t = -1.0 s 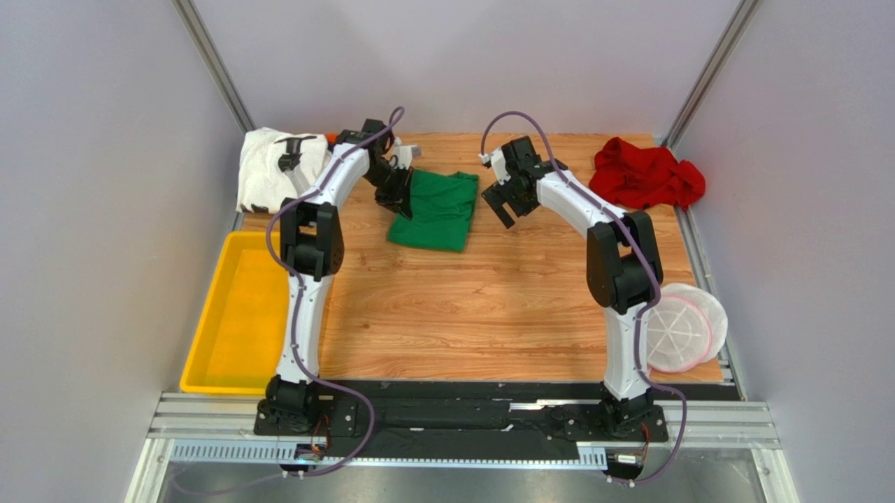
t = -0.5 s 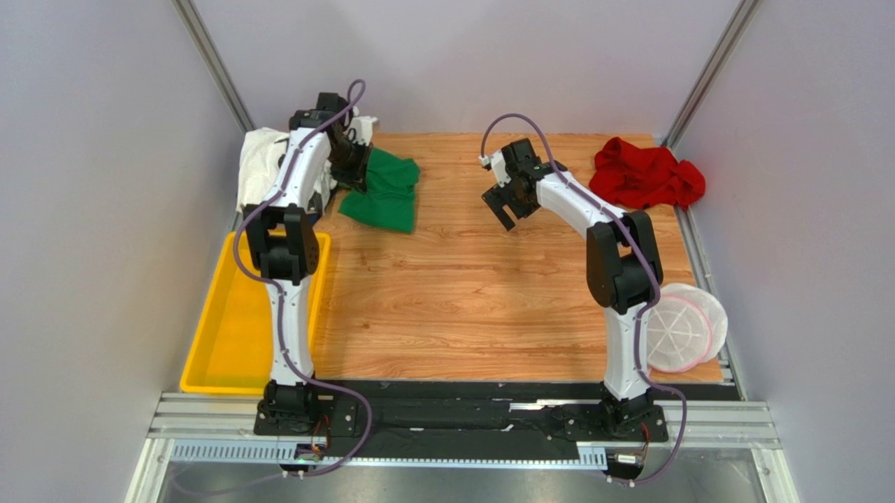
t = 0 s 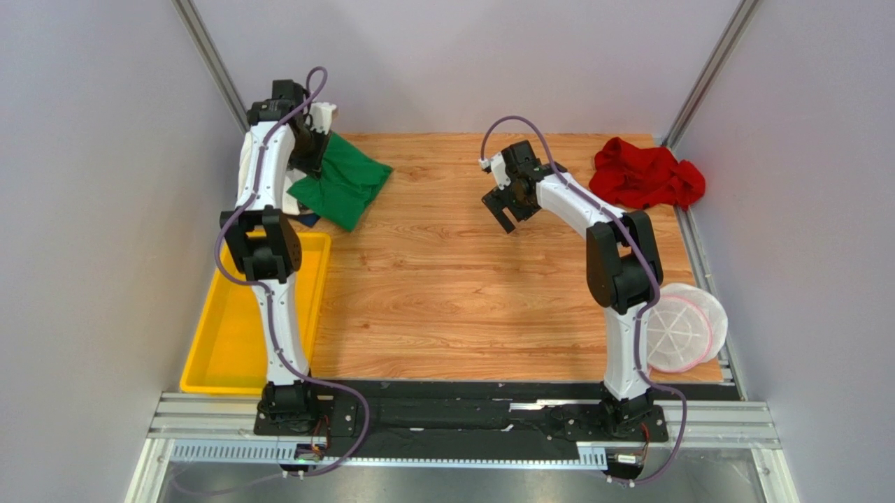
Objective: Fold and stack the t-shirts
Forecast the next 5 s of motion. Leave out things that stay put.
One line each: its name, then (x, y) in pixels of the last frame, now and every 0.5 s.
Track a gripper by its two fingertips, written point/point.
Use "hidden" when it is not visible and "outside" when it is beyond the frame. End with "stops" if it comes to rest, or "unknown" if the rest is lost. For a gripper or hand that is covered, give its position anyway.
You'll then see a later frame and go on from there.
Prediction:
green t-shirt: (340, 182) (331, 172) (292, 158) (288, 169) (291, 172) (291, 172) (291, 172) (291, 172) (275, 161) stops
robot's left gripper: (319, 176)/(319, 176) (301, 161)/(301, 161) (250, 143)/(250, 143) (259, 166)/(259, 166) (275, 173)/(275, 173) (249, 170)/(264, 175) (220, 158)/(241, 164) (257, 175)/(286, 177) (309, 189)/(336, 193) (324, 187)/(353, 194) (330, 182)/(360, 191)
robot's right gripper: (510, 227)/(537, 207) (510, 227)/(537, 207) (510, 228)/(537, 207) (511, 232)/(537, 212) (509, 234)/(535, 213) (509, 235)/(534, 215) (509, 236)/(534, 216) (524, 205)/(556, 187) (537, 192)/(574, 180) stops

